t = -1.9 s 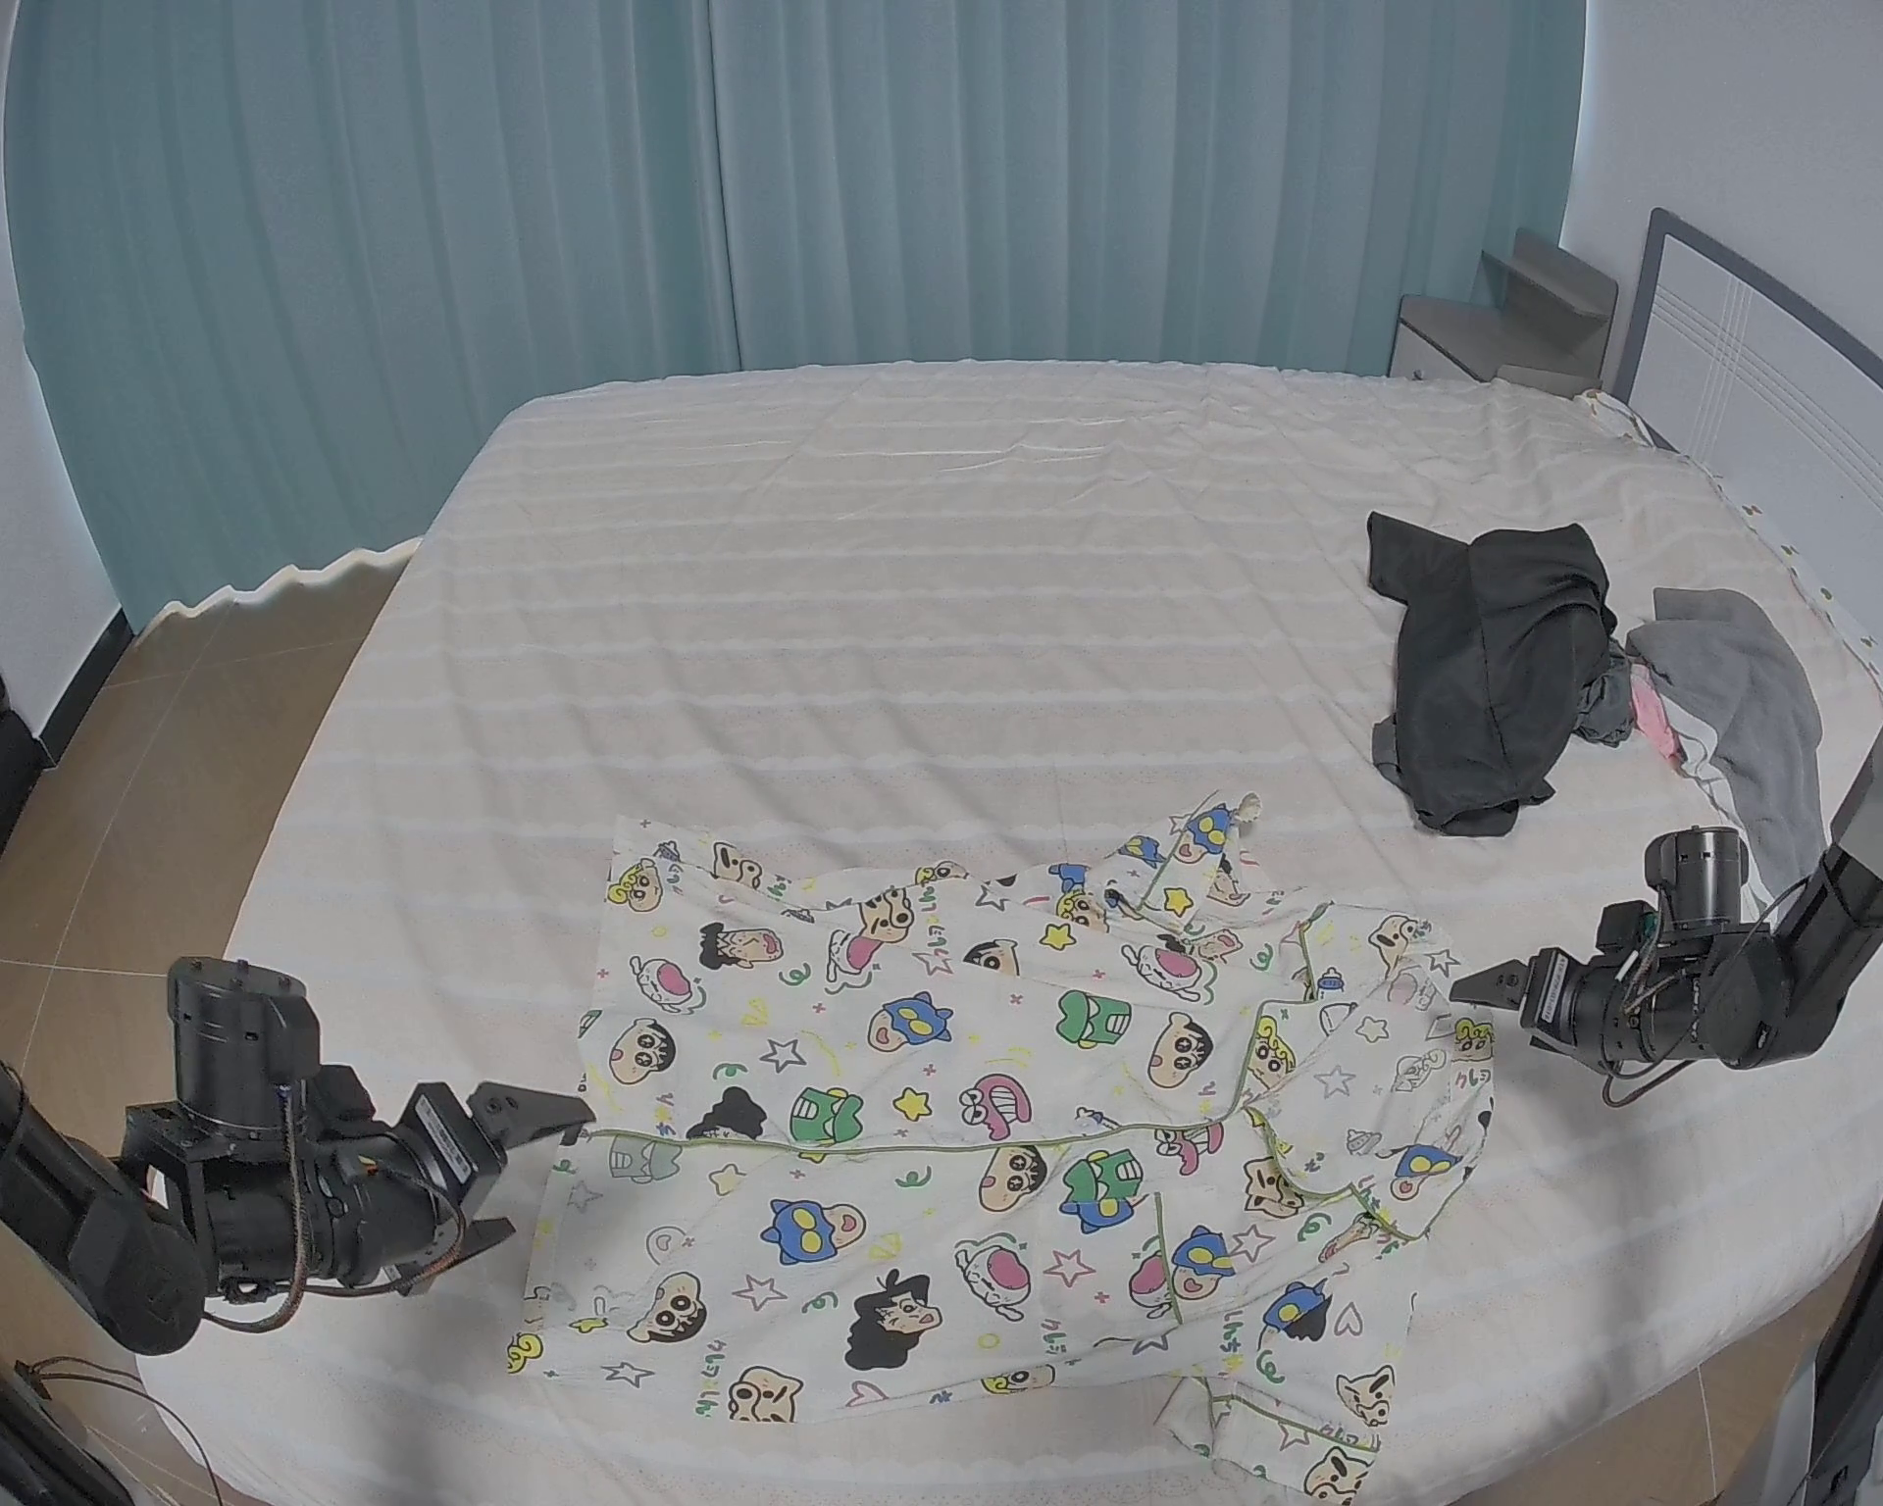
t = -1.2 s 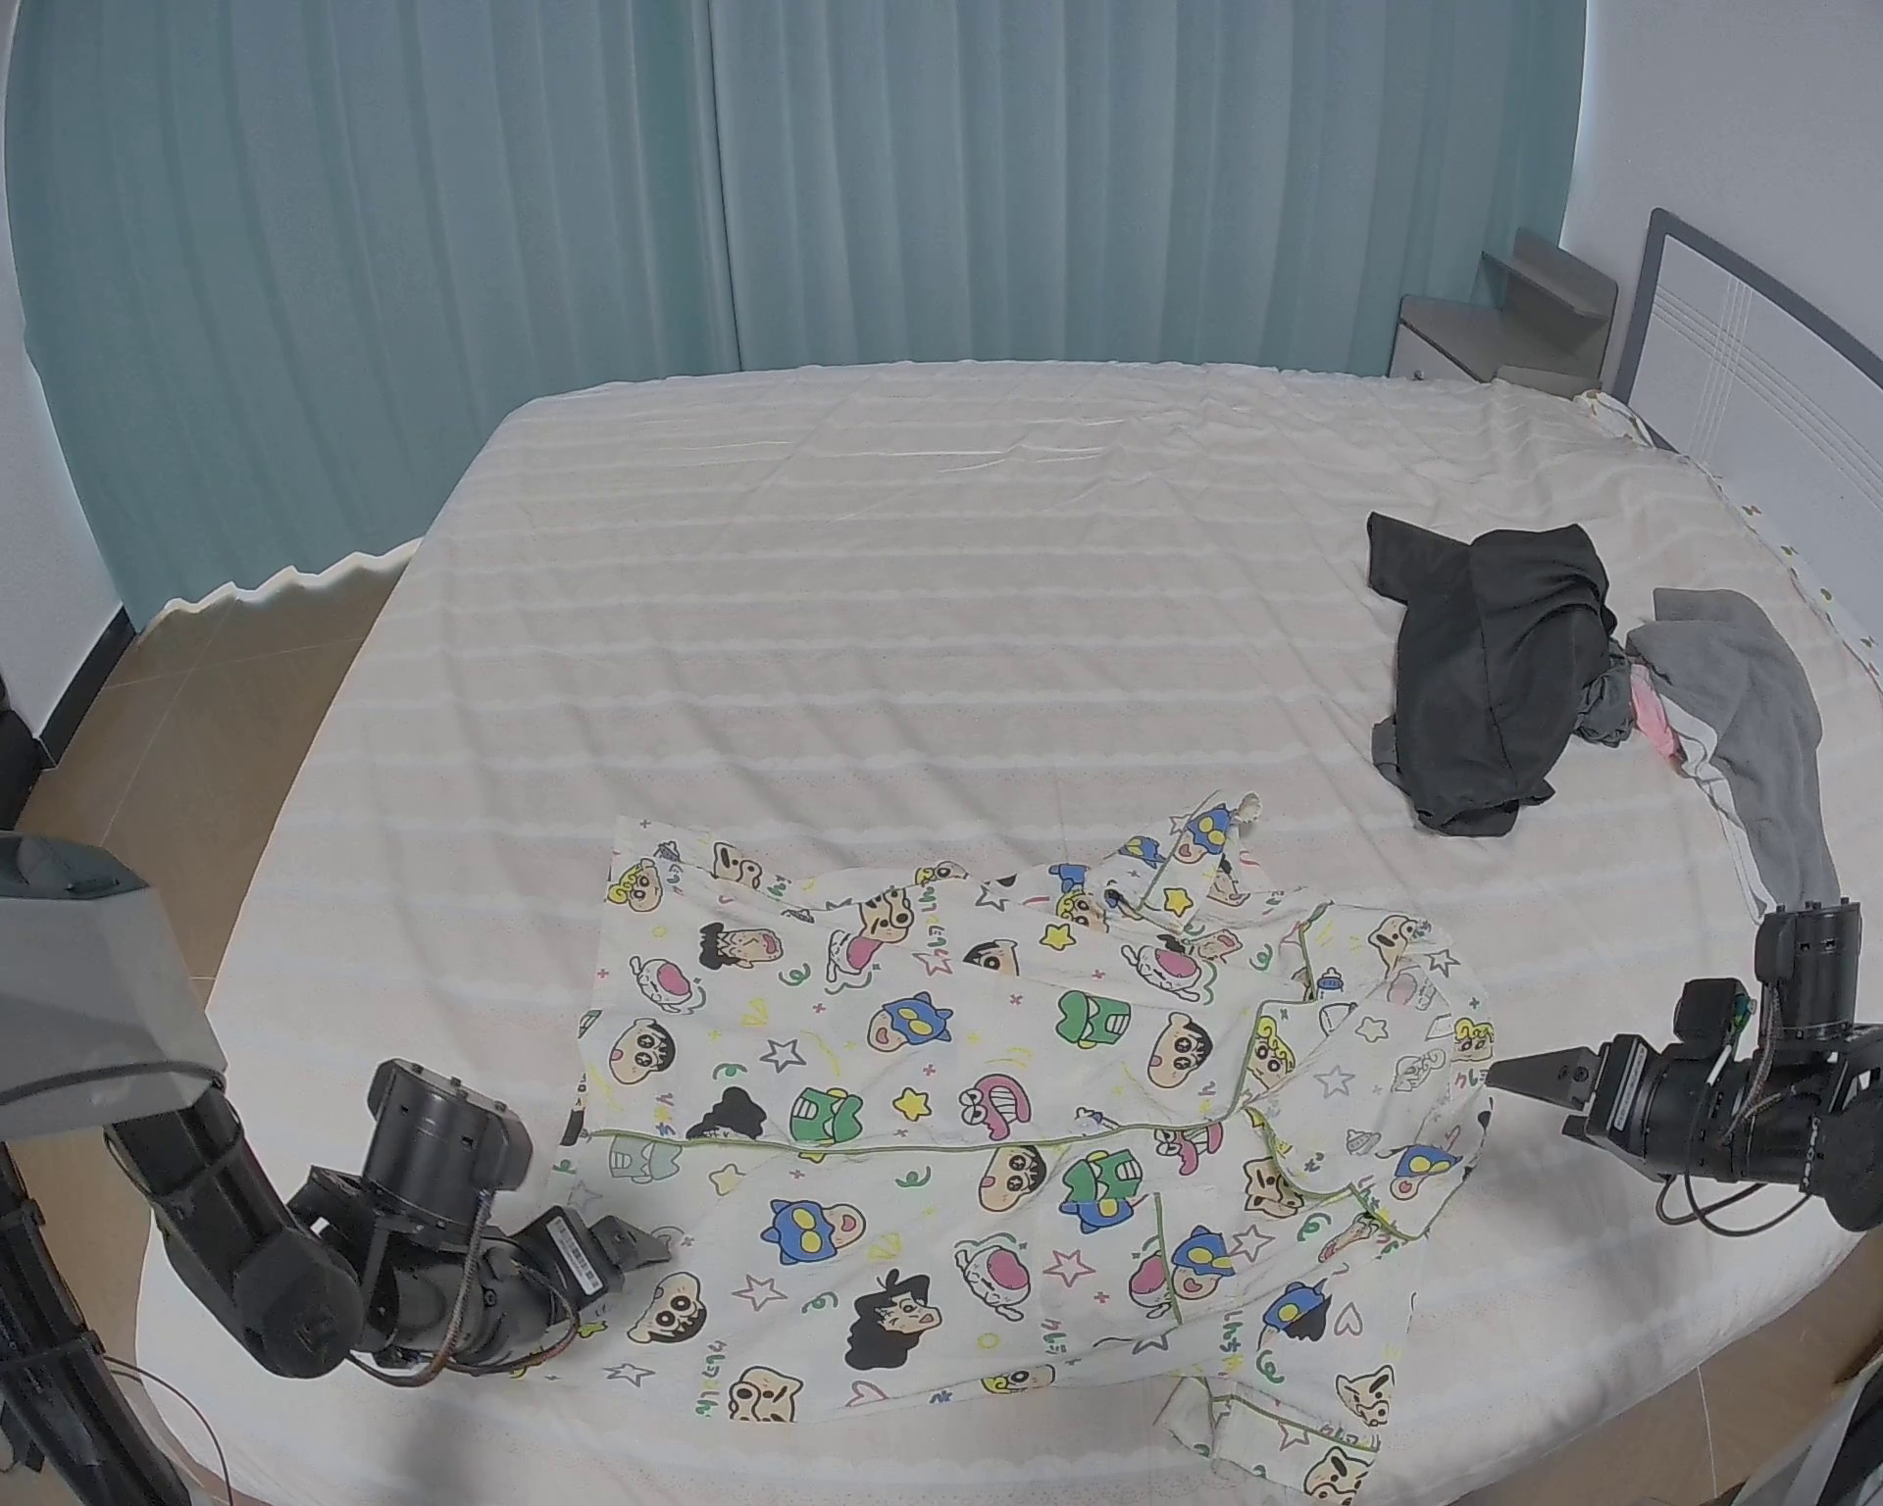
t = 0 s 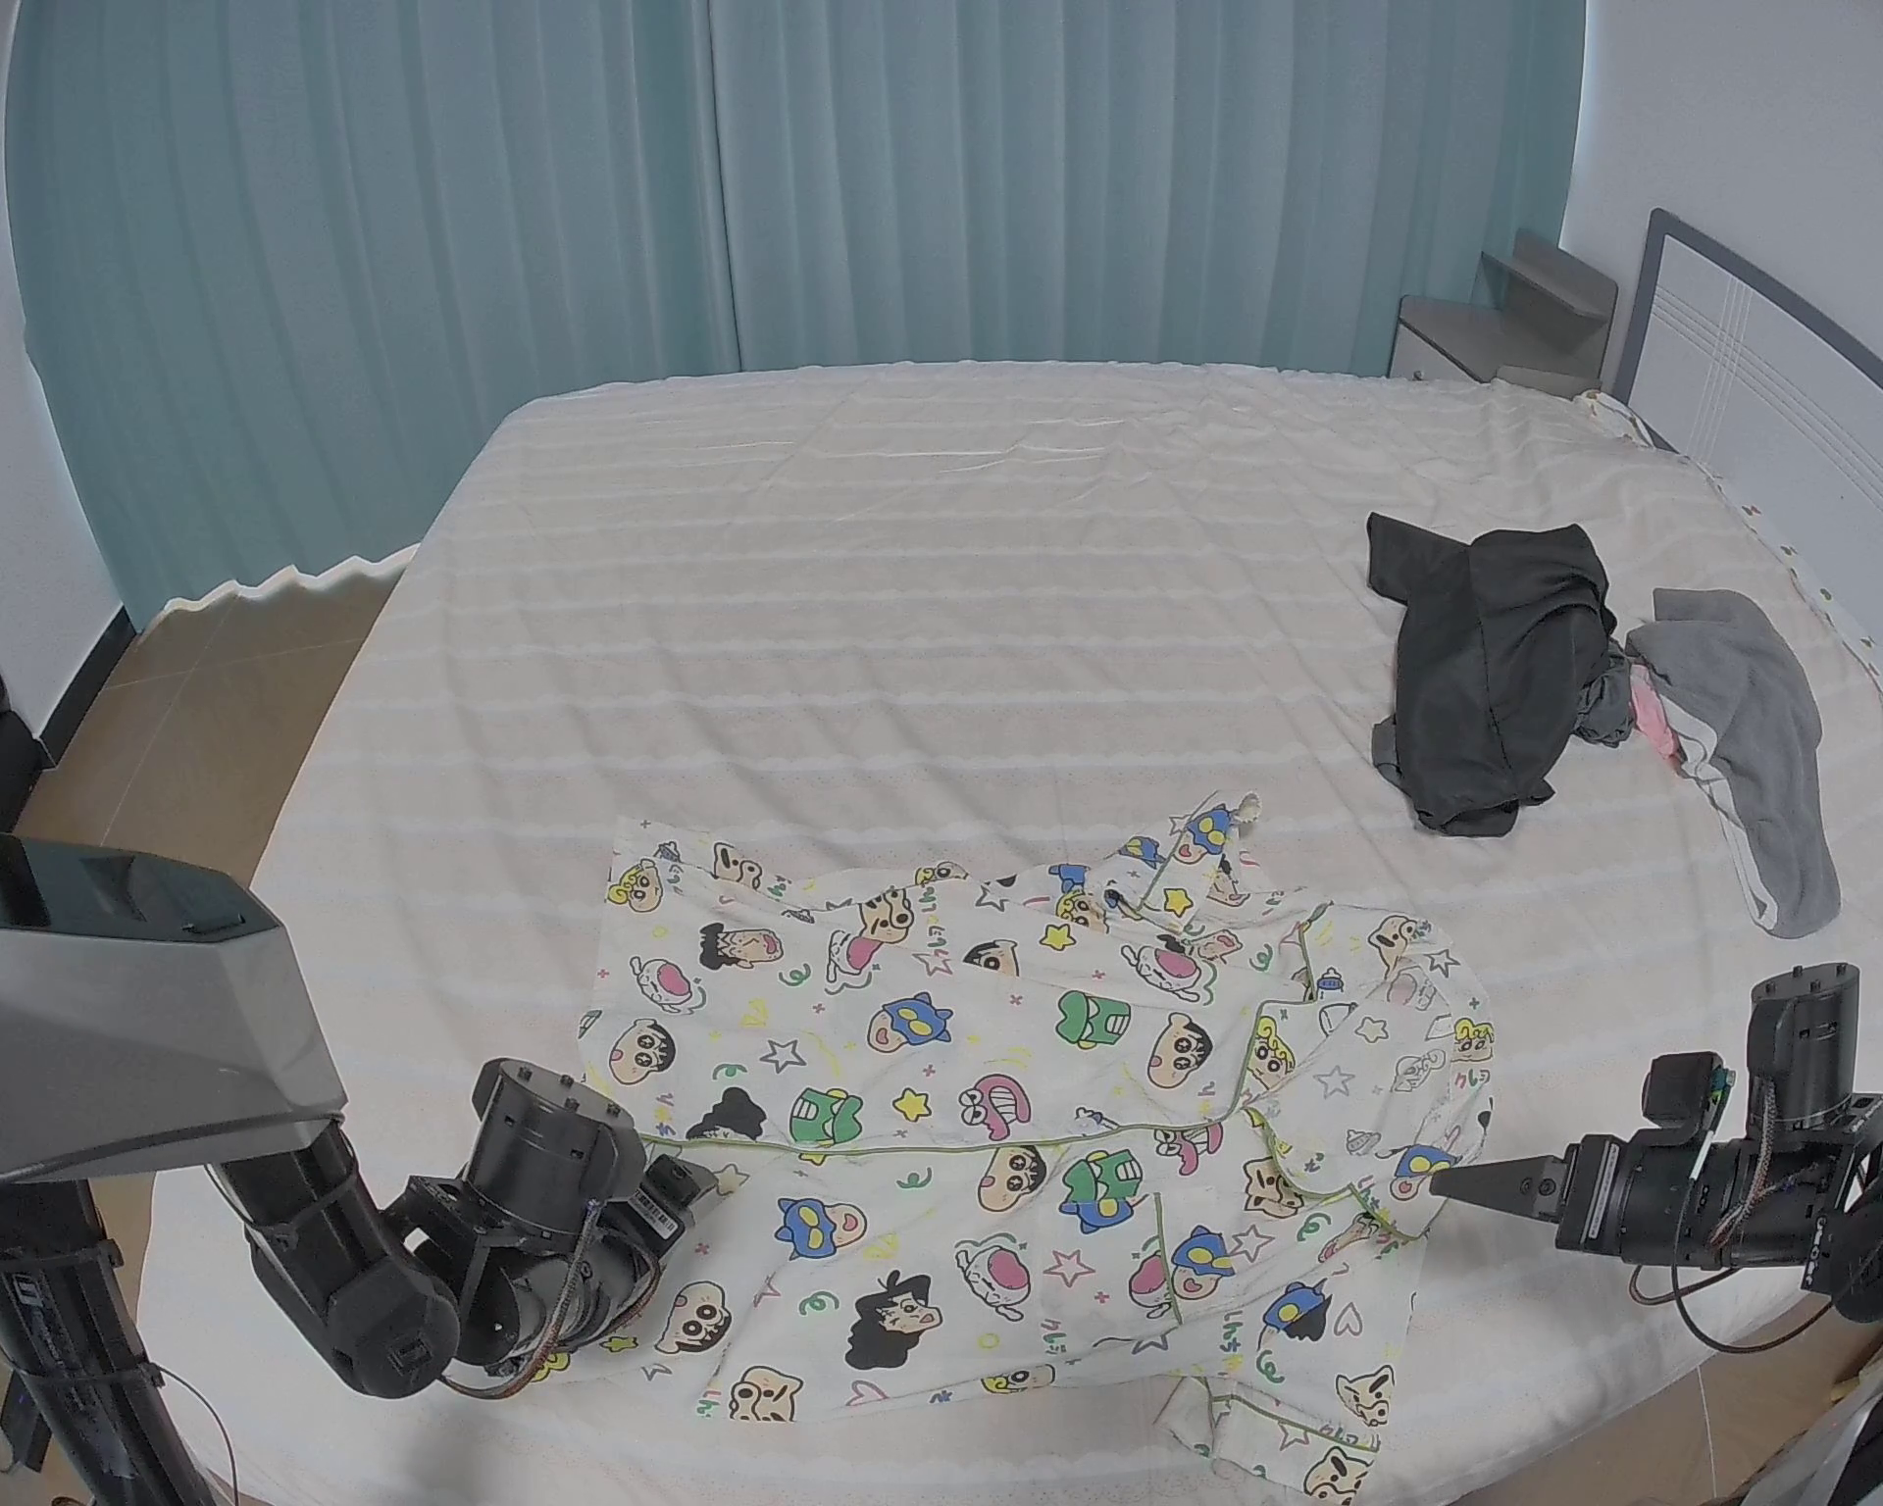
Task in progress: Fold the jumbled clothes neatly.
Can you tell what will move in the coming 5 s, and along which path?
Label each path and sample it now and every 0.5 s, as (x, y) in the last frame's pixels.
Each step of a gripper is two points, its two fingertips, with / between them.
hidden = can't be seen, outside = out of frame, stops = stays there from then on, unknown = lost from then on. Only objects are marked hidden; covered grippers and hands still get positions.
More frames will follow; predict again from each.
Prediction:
left gripper: (718, 1183)/(671, 1288) (725, 1227)/(673, 1313) (703, 1265)/(678, 1304) (679, 1255)/(669, 1271) (655, 1192)/(646, 1205) (646, 1185)/(637, 1197) (646, 1202)/(628, 1232) (642, 1186)/(602, 1262) (667, 1166)/(595, 1272) (624, 1218)/(597, 1255) (622, 1204)/(592, 1257)

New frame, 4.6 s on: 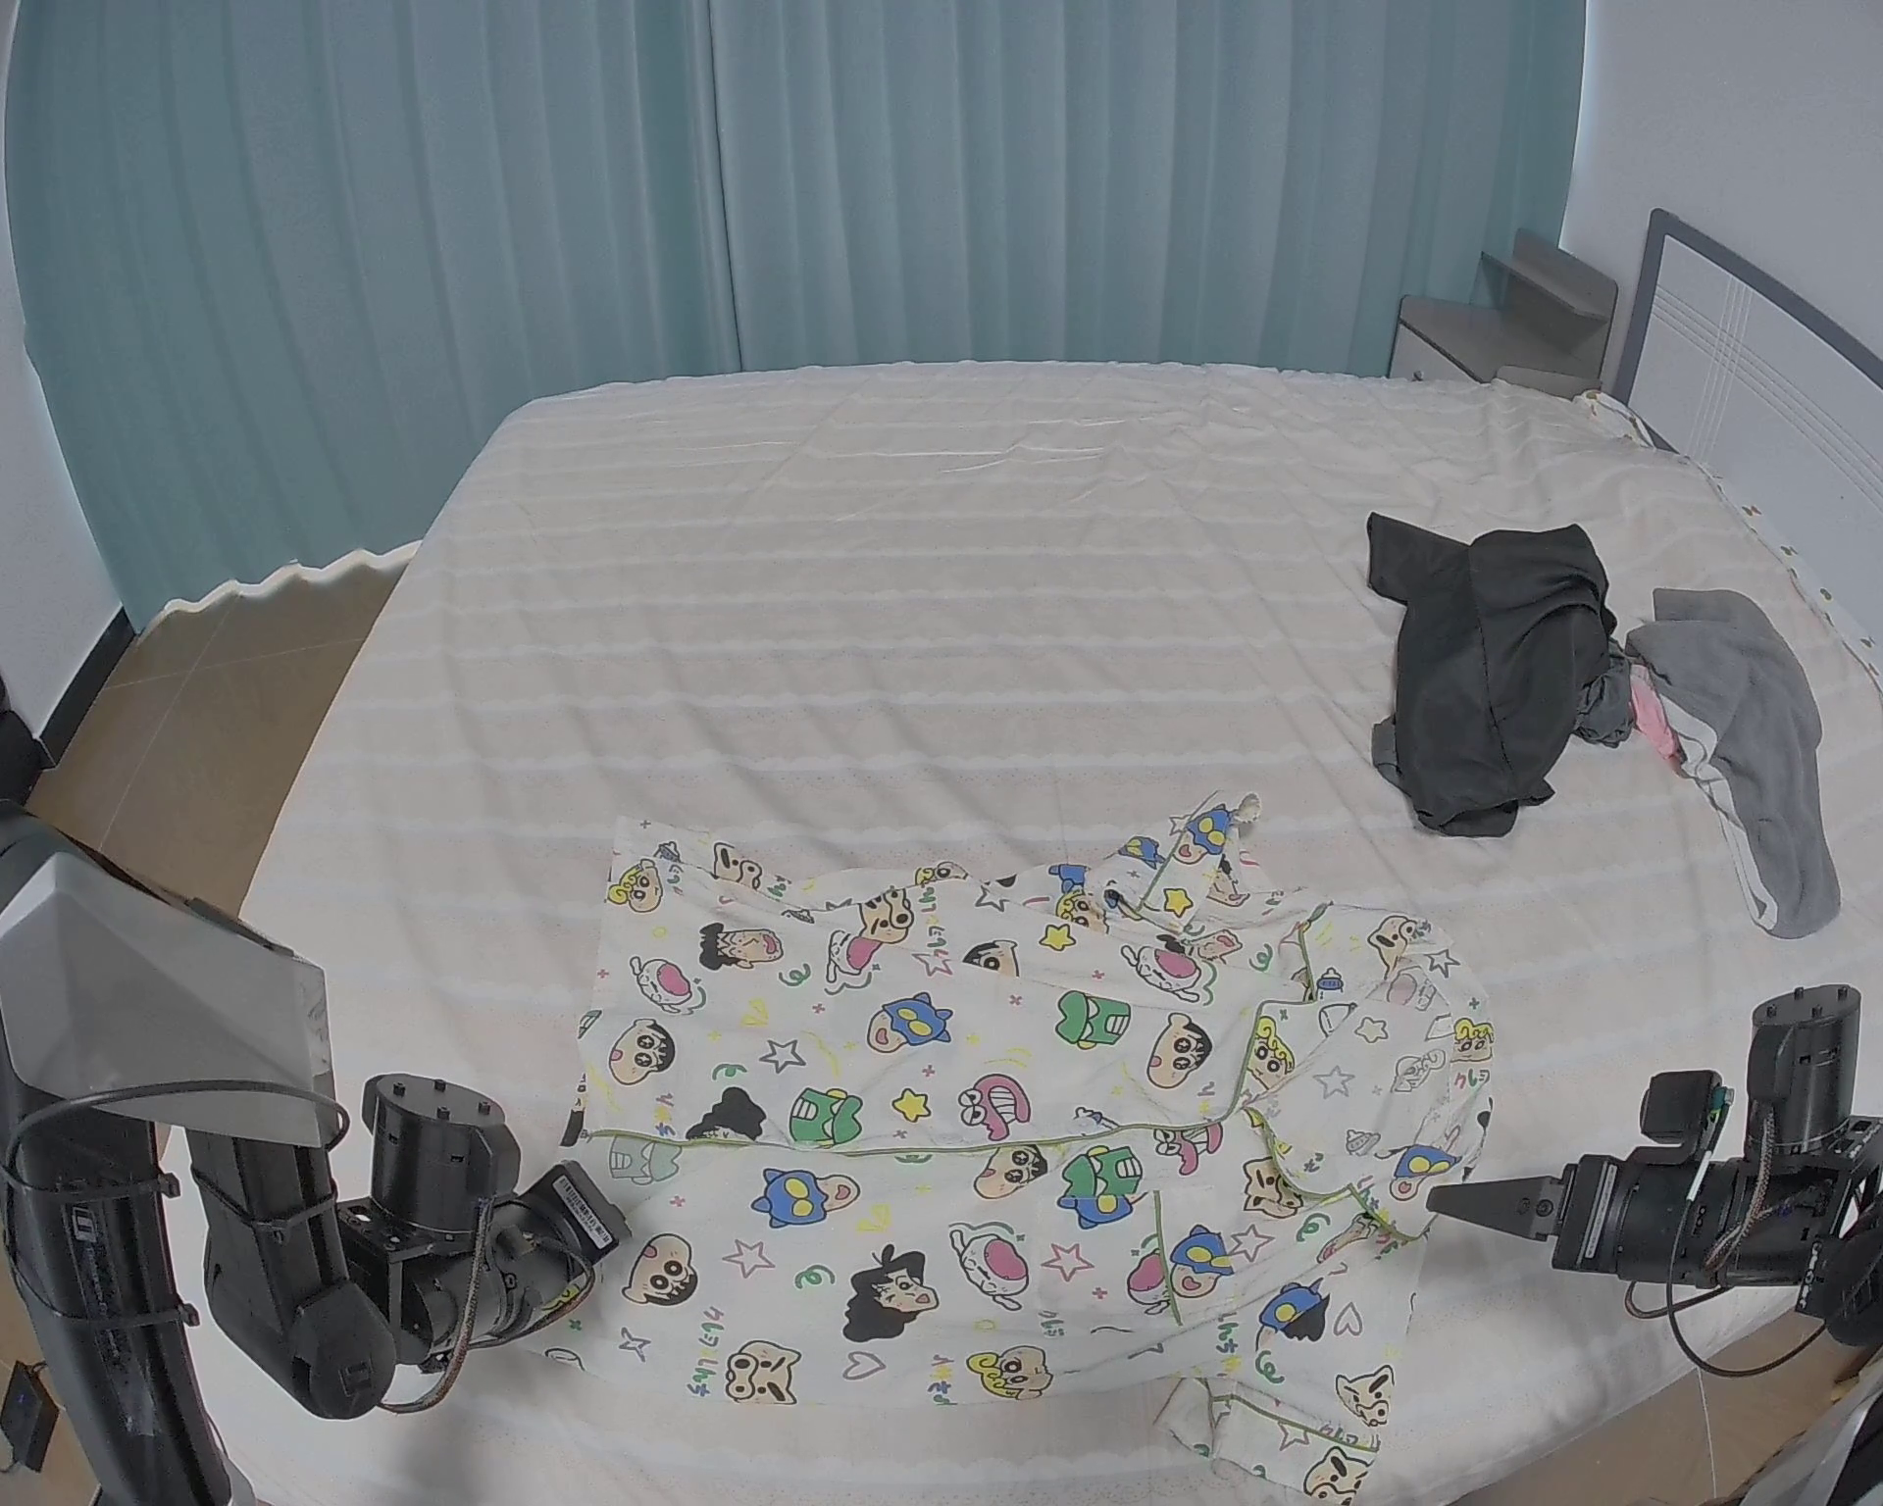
white cartoon-print pajama shirt: (1021, 1138) (1020, 1138) (1019, 1138) (1018, 1138) (1014, 1103) (1009, 1015) (1006, 994) (1006, 994) (1008, 994) (1015, 994) (1027, 997)
left gripper: (612, 1233)/(597, 1250) (625, 1197)/(590, 1259) (637, 1162)/(584, 1268) (650, 1126)/(577, 1277) (647, 1121)/(574, 1274) (650, 1128)/(577, 1278) (662, 1156)/(589, 1294) (665, 1159)/(591, 1294) (665, 1159)/(591, 1294) (669, 1167)/(595, 1300) (680, 1182)/(604, 1315)
right gripper: (1427, 1200)/(1512, 1227) (1427, 1209)/(1513, 1234) (1427, 1218)/(1514, 1242) (1427, 1227)/(1515, 1250) (1387, 1287)/(1482, 1303) (1331, 1332)/(1426, 1344) (1269, 1296)/(1354, 1321) (1232, 1289)/(1315, 1321) (1291, 1304)/(1332, 1324) (1357, 1311)/(1371, 1323) (1399, 1304)/(1411, 1316)

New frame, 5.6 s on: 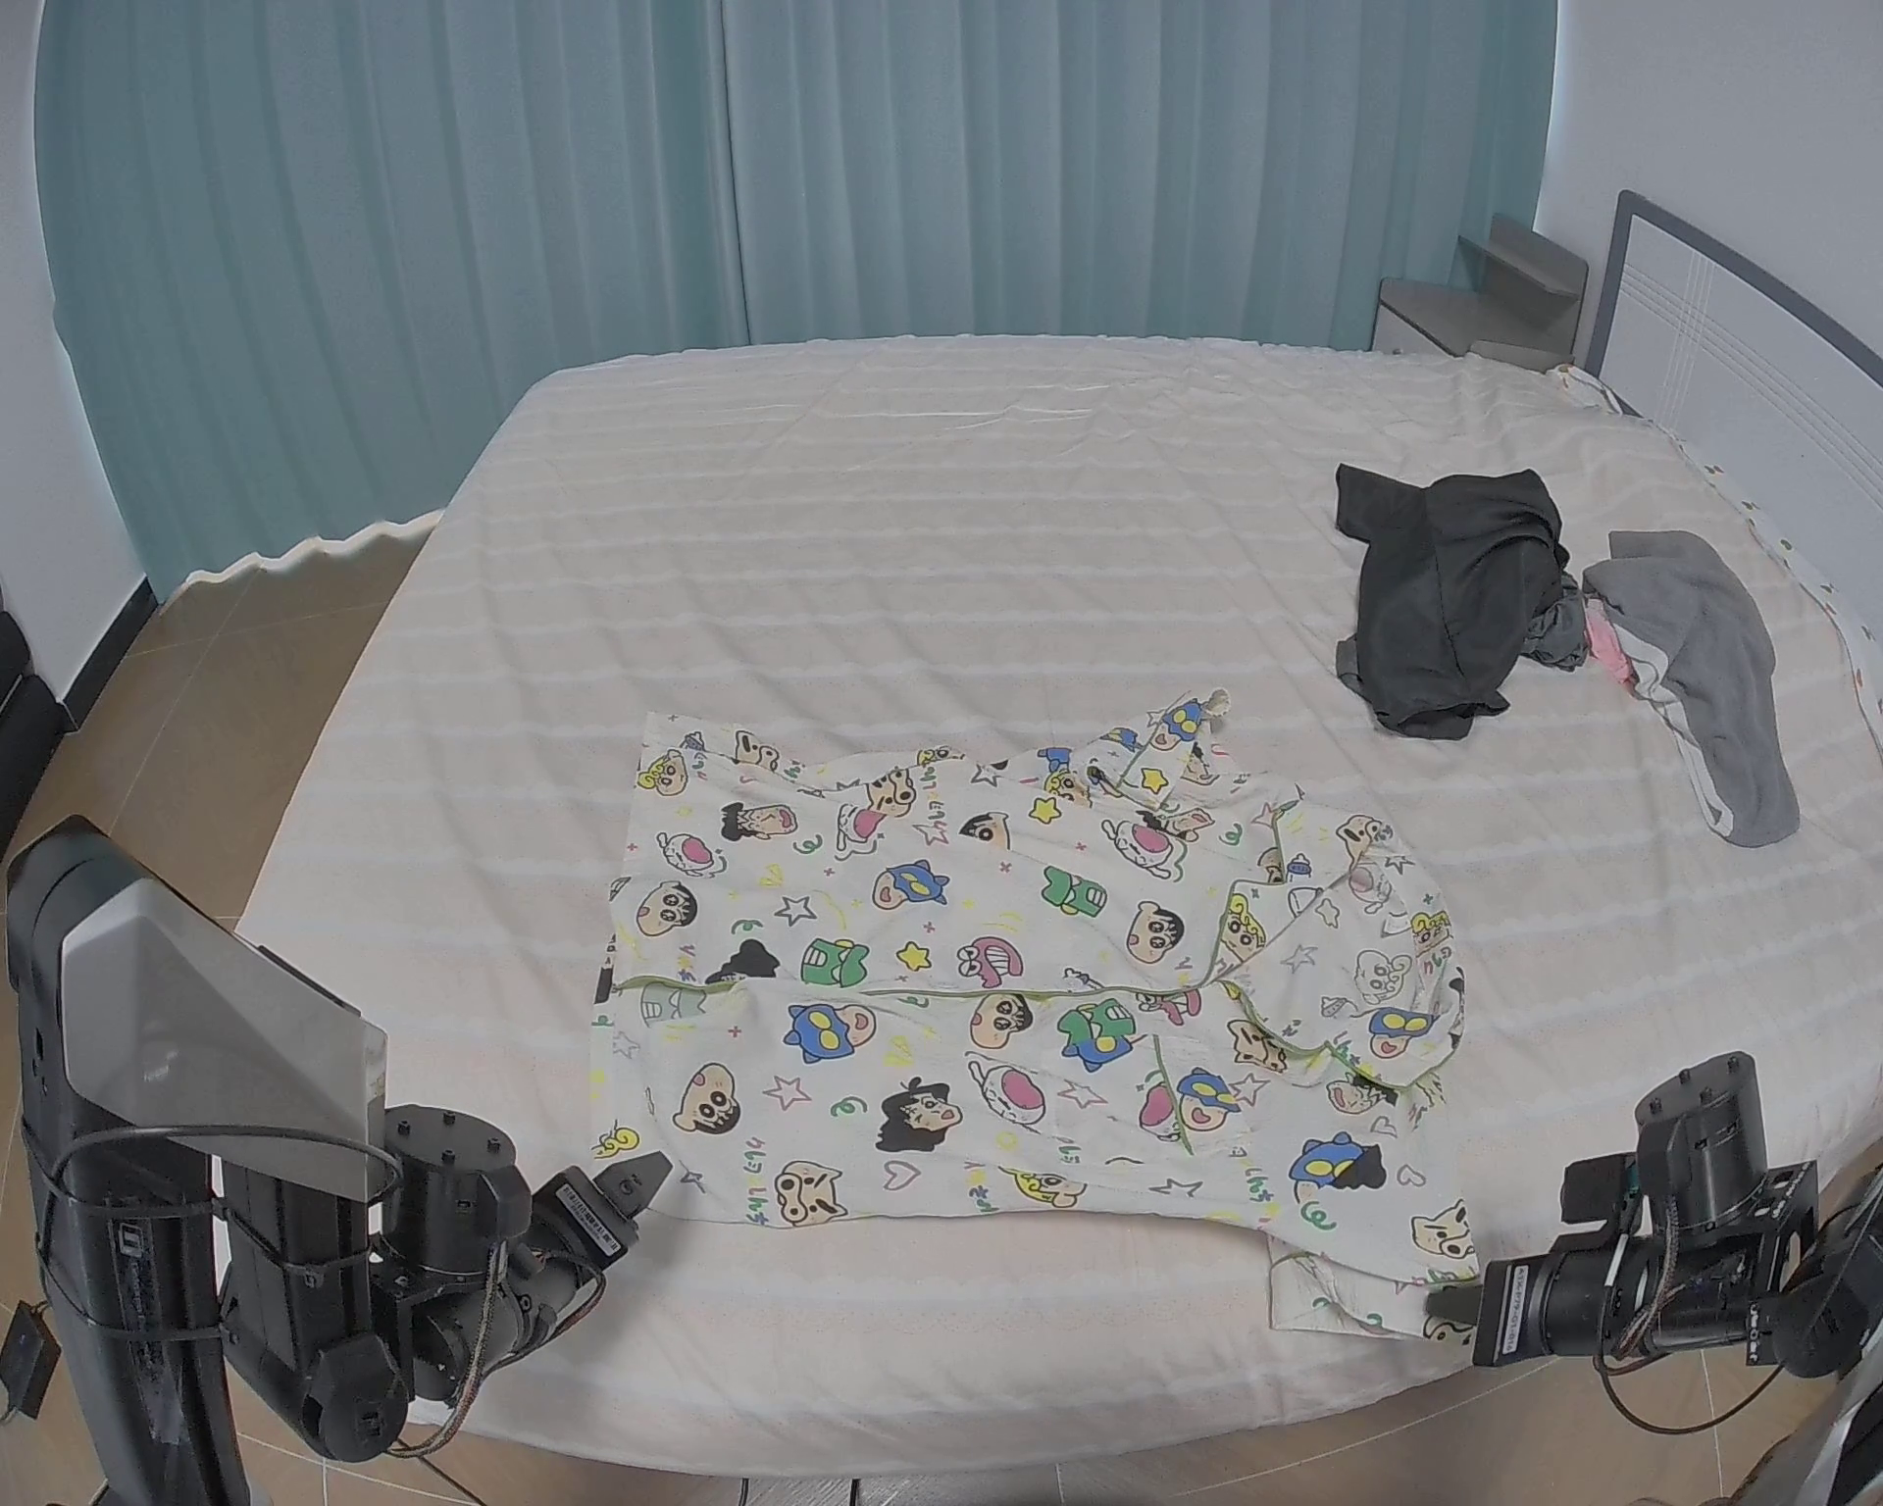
white cartoon-print pajama shirt: (1036, 997) (1031, 1007) (1030, 1009) (1030, 1009) (1026, 1011) (1015, 1018) (999, 1026) (997, 1030) (997, 1030) (1000, 1100) (1000, 1141)
left gripper: (671, 1159)/(603, 1288) (656, 1134)/(591, 1271) (632, 1097)/(574, 1232) (657, 1112)/(597, 1240) (633, 1183)/(600, 1251) (583, 1268)/(574, 1279) (557, 1281)/(547, 1296) (568, 1244)/(544, 1297) (582, 1127)/(530, 1260) (585, 1091)/(527, 1244) (583, 1069)/(527, 1227)
right gripper: (1424, 1303)/(1436, 1315) (1372, 1330)/(1438, 1339) (1372, 1361)/(1458, 1361) (1381, 1368)/(1472, 1365) (1384, 1368)/(1476, 1365) (1392, 1368)/(1480, 1368) (1396, 1369)/(1484, 1368) (1395, 1324)/(1484, 1331) (1390, 1209)/(1481, 1239) (1328, 938)/(1428, 1030) (1192, 820)/(1281, 914)

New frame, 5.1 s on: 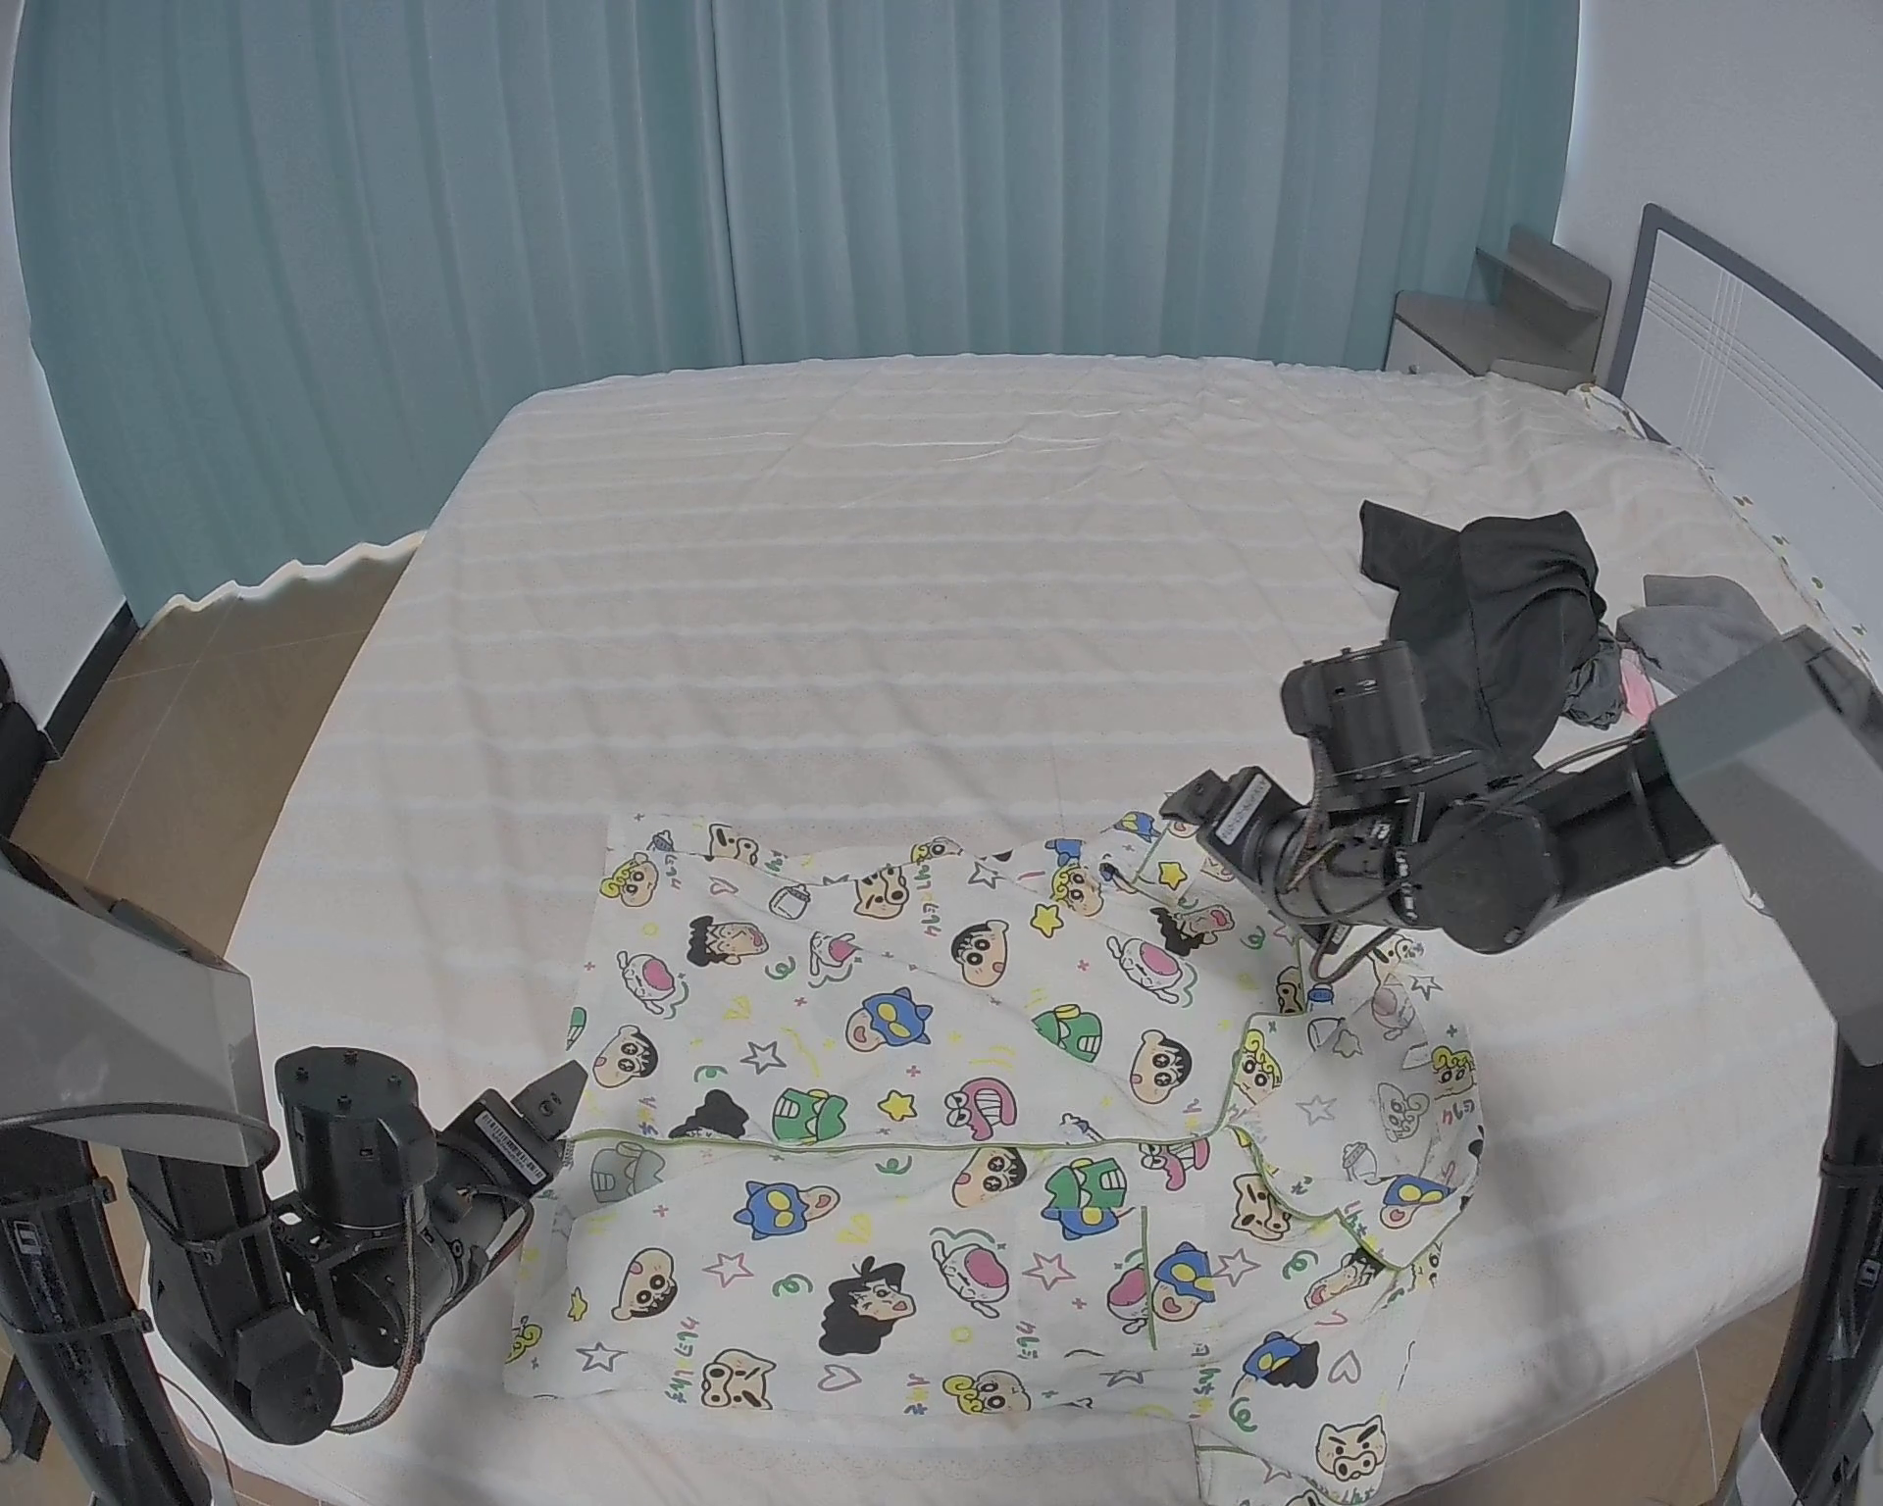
white cartoon-print pajama shirt: (1000, 1147) (1000, 1148) (1000, 1150) (1002, 1177) stops
right gripper: (1162, 806)/(1247, 897) (1126, 813)/(1207, 901) (1090, 819)/(1167, 905) (1079, 817)/(1154, 901) (1075, 789)/(1149, 875) (1099, 736)/(1170, 830) (1179, 678)/(1269, 777) (1239, 766)/(1343, 834) (1238, 866)/(1330, 906) (1258, 899)/(1317, 926) (1306, 927)/(1325, 939)

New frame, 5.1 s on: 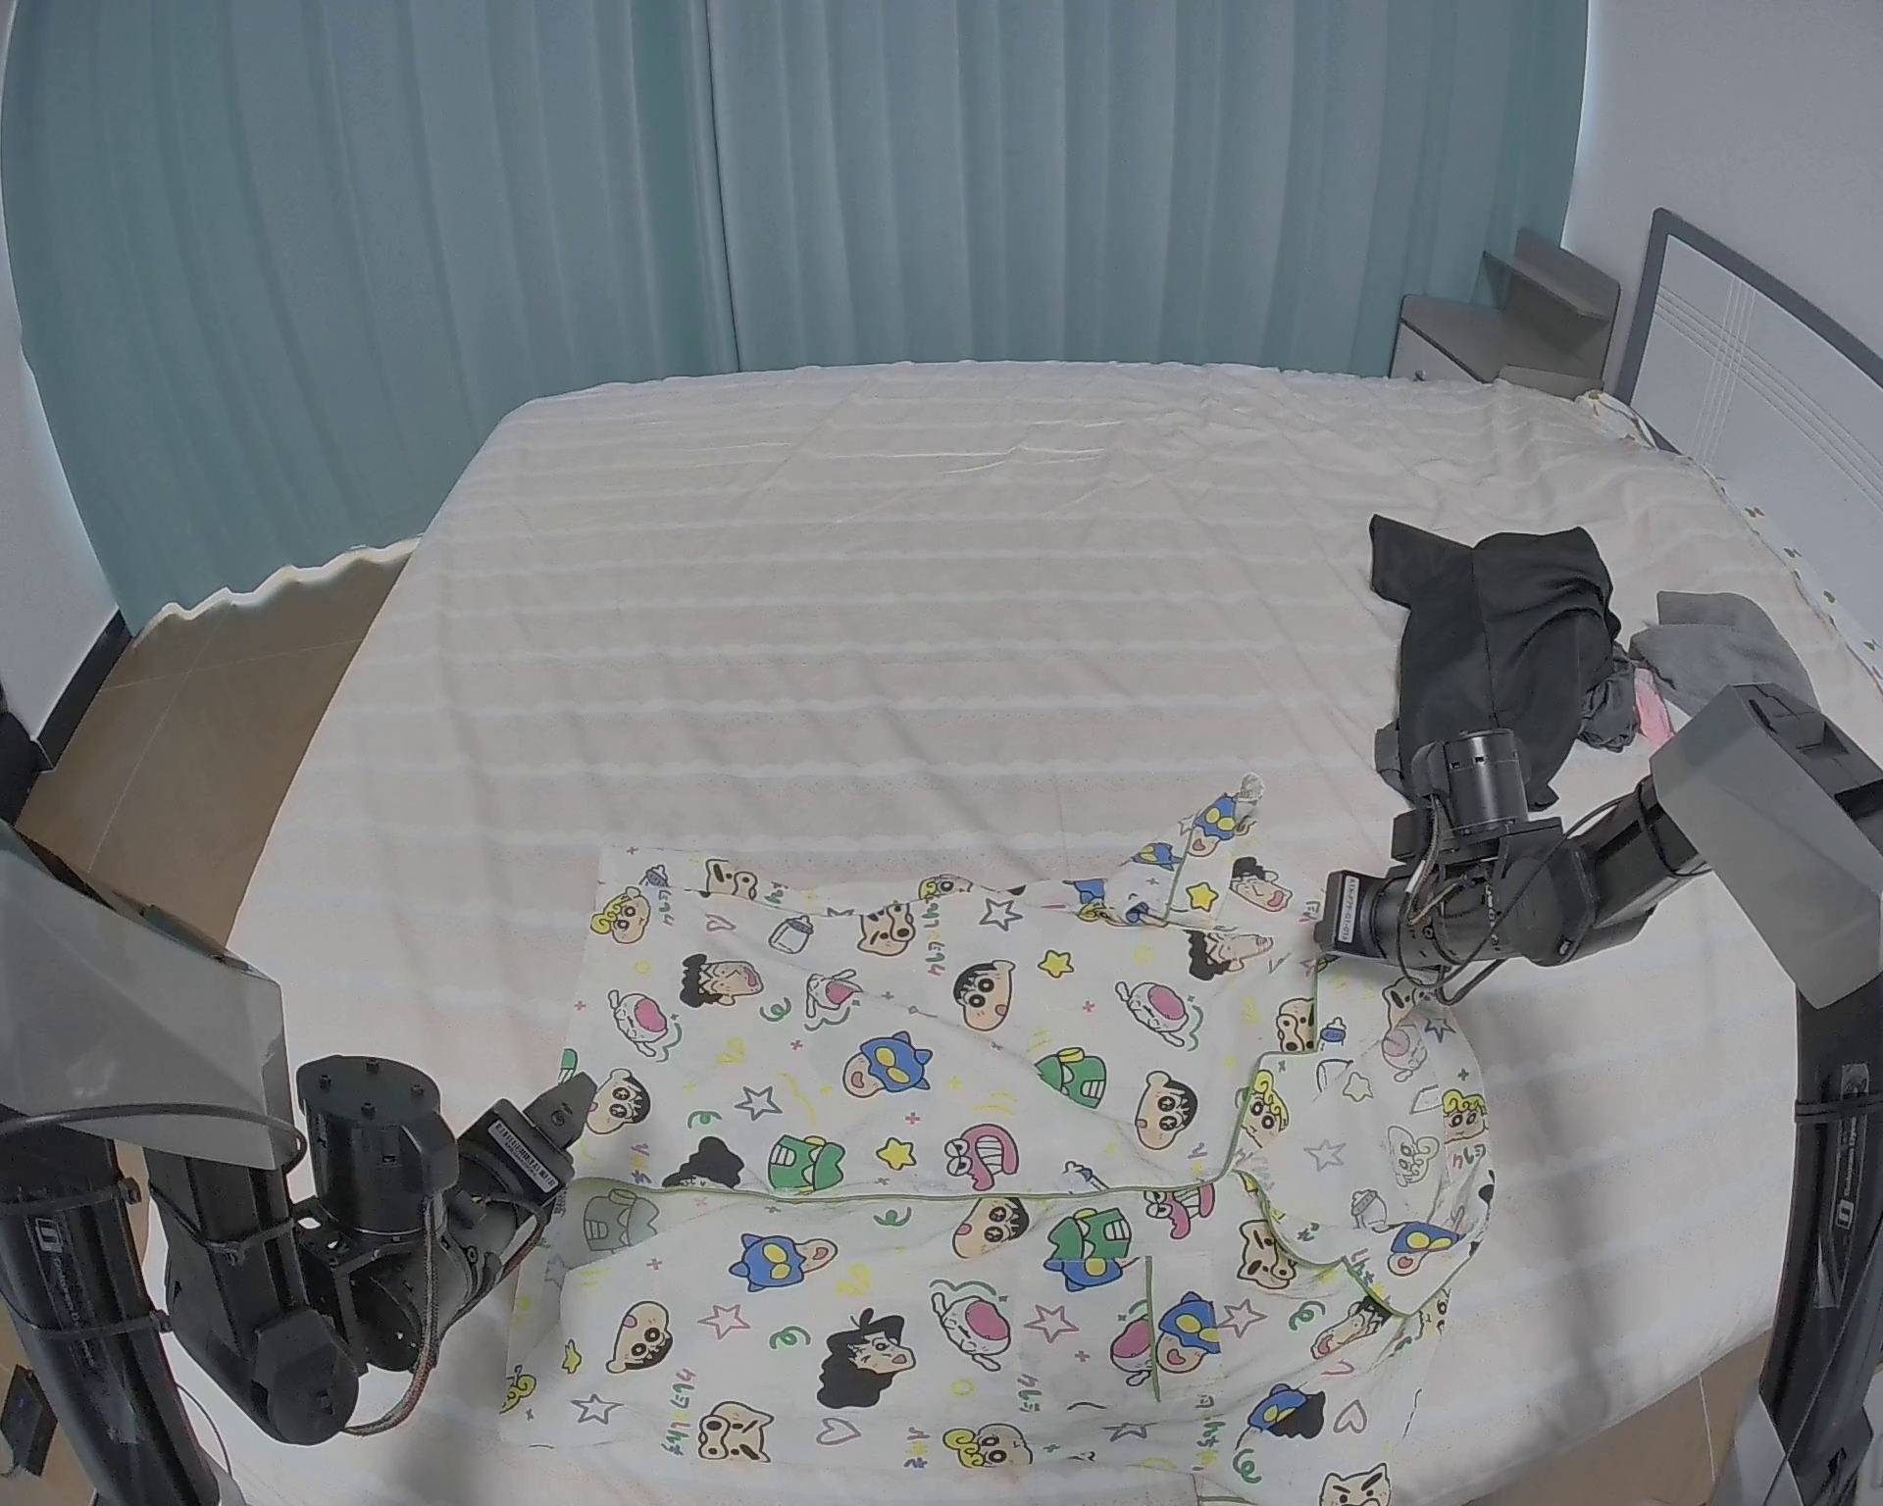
right gripper: (1315, 932)/(1327, 941) (1329, 901)/(1365, 928) (1289, 803)/(1377, 868) (1192, 784)/(1288, 866) (1161, 834)/(1241, 912) (1148, 848)/(1213, 924) (1124, 821)/(1186, 903) (1109, 732)/(1186, 832) (1079, 694)/(1166, 799) (1097, 714)/(1190, 810) (1160, 726)/(1270, 816)

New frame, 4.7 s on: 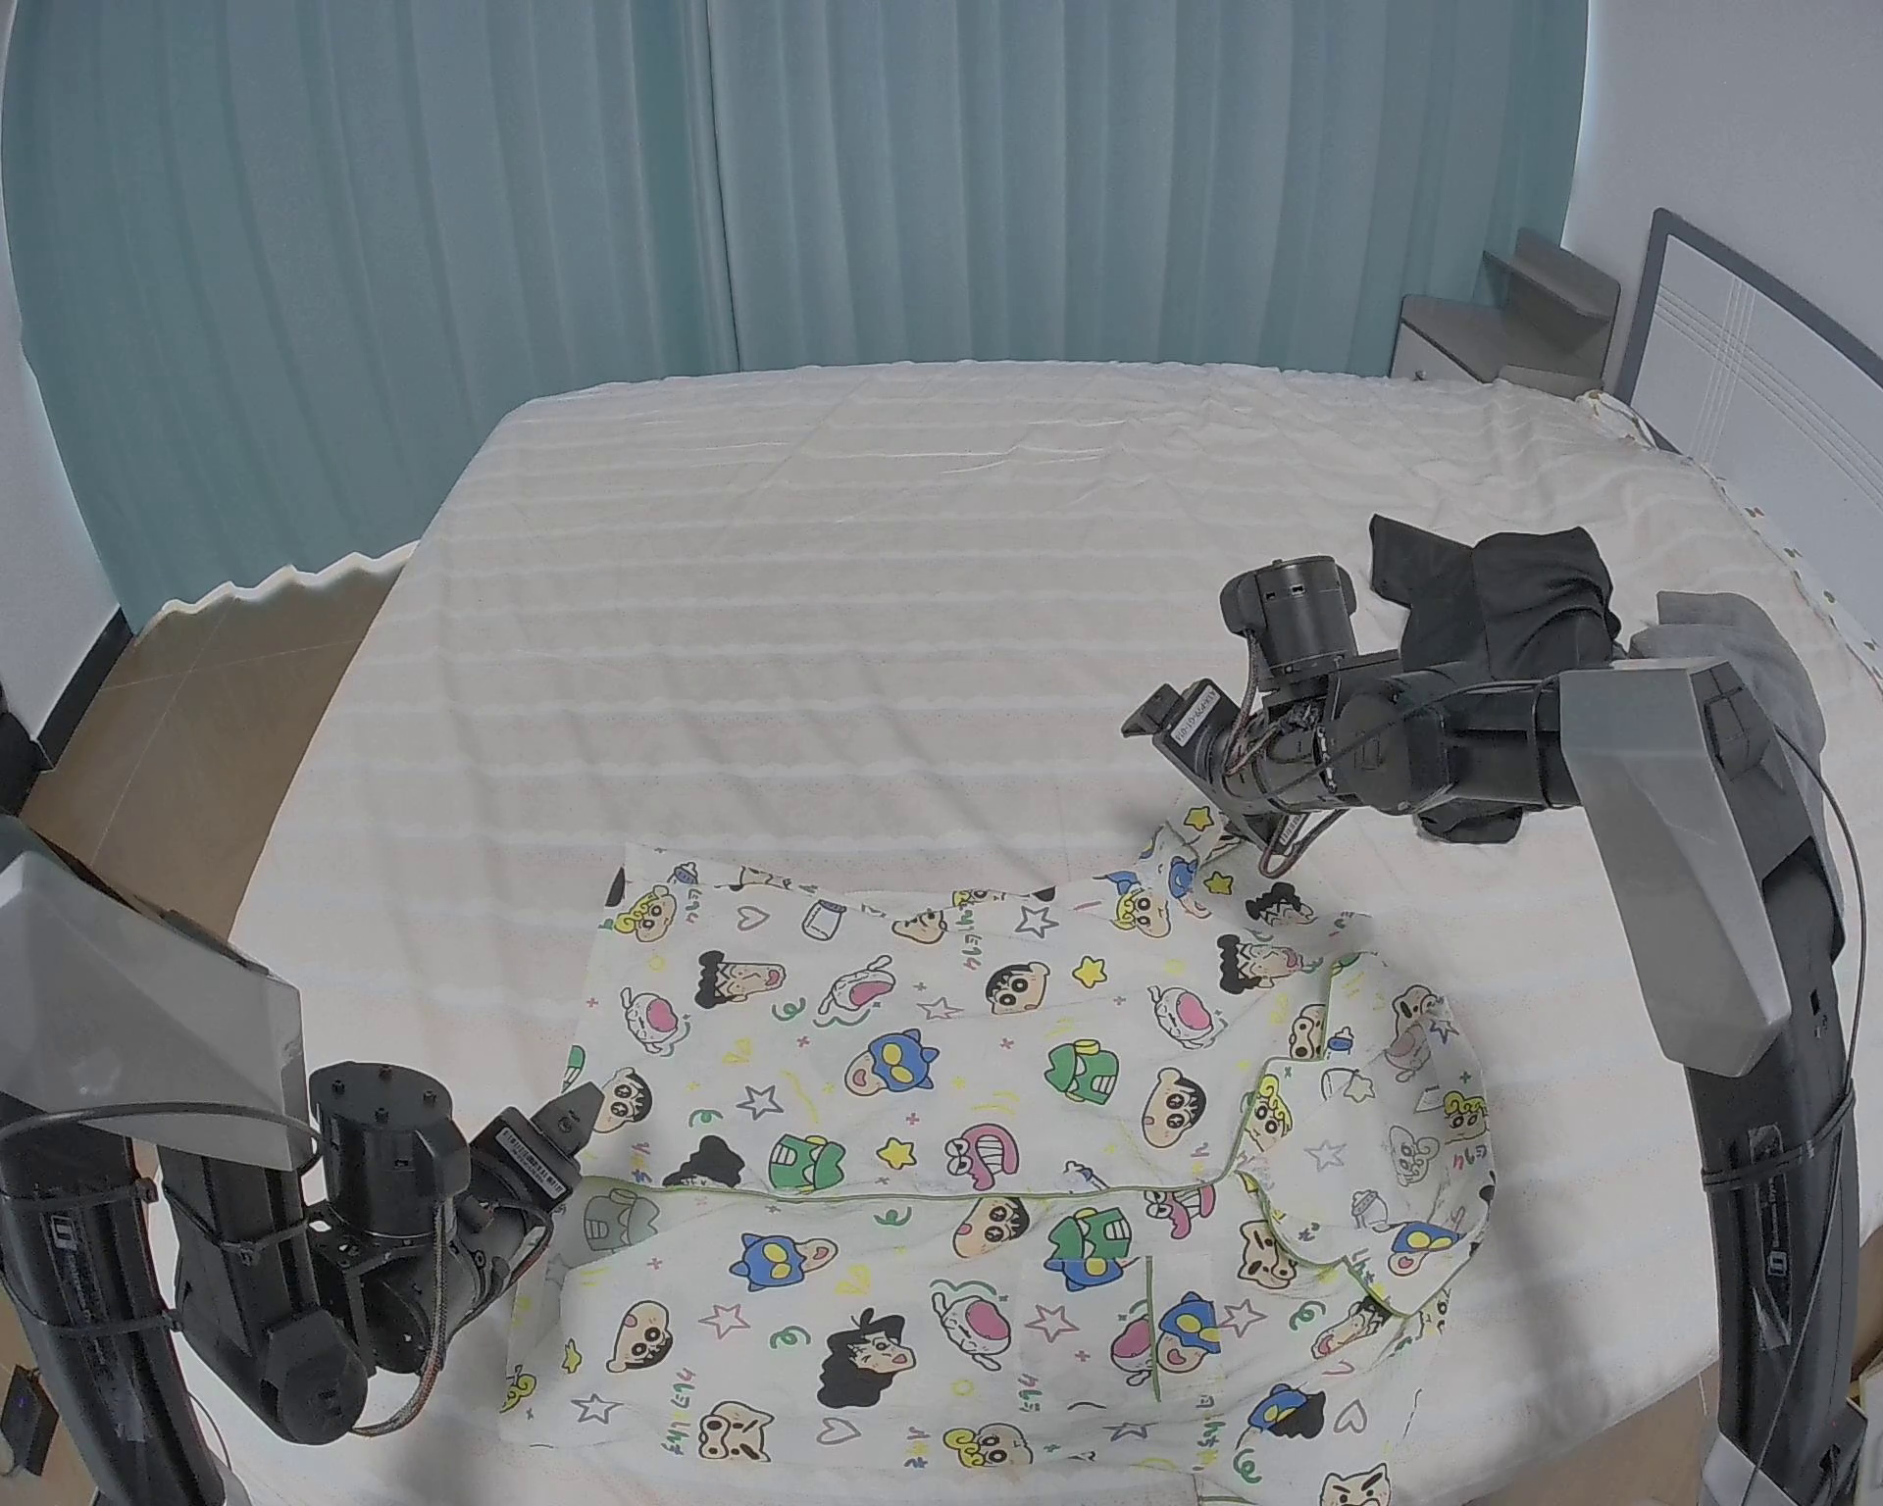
left gripper: (600, 1085)/(547, 1238) (609, 1094)/(547, 1244) (634, 1108)/(547, 1258) (643, 1111)/(547, 1261) (632, 1106)/(538, 1256) (621, 1059)/(533, 1212) (644, 1076)/(553, 1171) (639, 982)/(571, 1015) (668, 982)/(594, 1015) (691, 982)/(609, 1018) (641, 1009)/(624, 1018)
right gripper: (1121, 730)/(1215, 818) (1186, 724)/(1306, 815) (1390, 958)/(1502, 1013) (1348, 928)/(1443, 1012) (1268, 938)/(1362, 1024) (1283, 930)/(1371, 1021) (1359, 971)/(1445, 1065) (1350, 1129)/(1445, 1197) (1359, 1171)/(1450, 1229) (1356, 1183)/(1445, 1238) (1354, 1194)/(1442, 1247)

